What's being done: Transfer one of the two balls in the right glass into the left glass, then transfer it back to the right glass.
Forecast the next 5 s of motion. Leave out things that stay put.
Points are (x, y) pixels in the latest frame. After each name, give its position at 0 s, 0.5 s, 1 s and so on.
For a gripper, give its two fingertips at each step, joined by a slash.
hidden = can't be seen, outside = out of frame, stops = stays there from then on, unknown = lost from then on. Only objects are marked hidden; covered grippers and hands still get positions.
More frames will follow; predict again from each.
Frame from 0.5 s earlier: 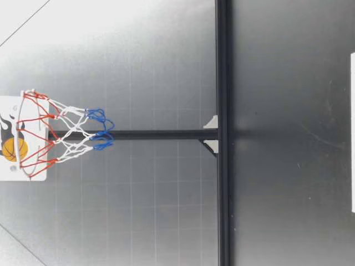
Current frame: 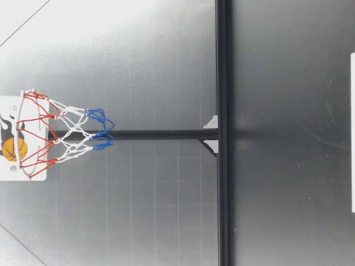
clear glass: hidden hidden (38, 231) (44, 165) (42, 137) (34, 120) (41, 123) (48, 125) (52, 126) (54, 127) (56, 128)
clear glass: hidden hidden (12, 49) (11, 105) hidden hidden hidden hidden hidden hidden hidden
white ball: hidden hidden (62, 241) (66, 173) (63, 135) (54, 124) (65, 116) (75, 124) (79, 124) (81, 126) (82, 126)
white ball with logo: hidden hidden (13, 43) (12, 93) hidden hidden hidden hidden hidden hidden hidden
robot's left gripper: outside (39, 237)/outside (23, 186)/outside (26, 126)/outside (22, 98)/outside (15, 83)/outside (29, 87)/outside (38, 89)/(7, 77) (44, 92)/(15, 79) (46, 93)/(17, 80) (47, 94)/(18, 80)
robot's right gripper: outside outside/(5, 0) outside outside outside outside (4, 150)/outside (3, 153)/outside (3, 156)/outside stops

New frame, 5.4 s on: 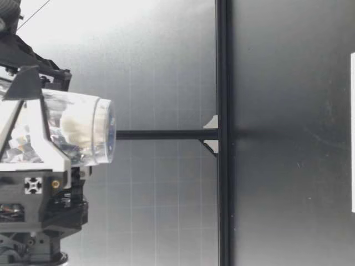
clear glass: (57, 128) (43, 132) (31, 180) (18, 246) (10, 220) (7, 199) hidden hidden hidden hidden hidden
clear glass: hidden hidden hidden (35, 48) (52, 111) (58, 153) (54, 159) (53, 161) (55, 161) (58, 137) (62, 107)
white ball: (84, 125) (65, 124) (46, 174) (22, 246) hidden hidden hidden hidden hidden hidden hidden
white ball with logo: hidden hidden hidden (54, 37) (76, 104) (84, 153) (82, 158) (82, 158) (83, 159) (88, 137) (93, 109)
robot's left gripper: (48, 94)/(19, 81) (45, 95)/(15, 81) (51, 140)/(32, 140) outside outside outside outside/(3, 145) outside outside/(5, 131) outside/(5, 132) outside
robot's right gripper: (1, 157)/outside (4, 158)/outside outside outside/(18, 71) outside/(35, 164) (7, 206)/(46, 186) outside/(38, 189) outside/(39, 189) outside/(41, 189) (3, 210)/(43, 187) (23, 205)/(60, 183)

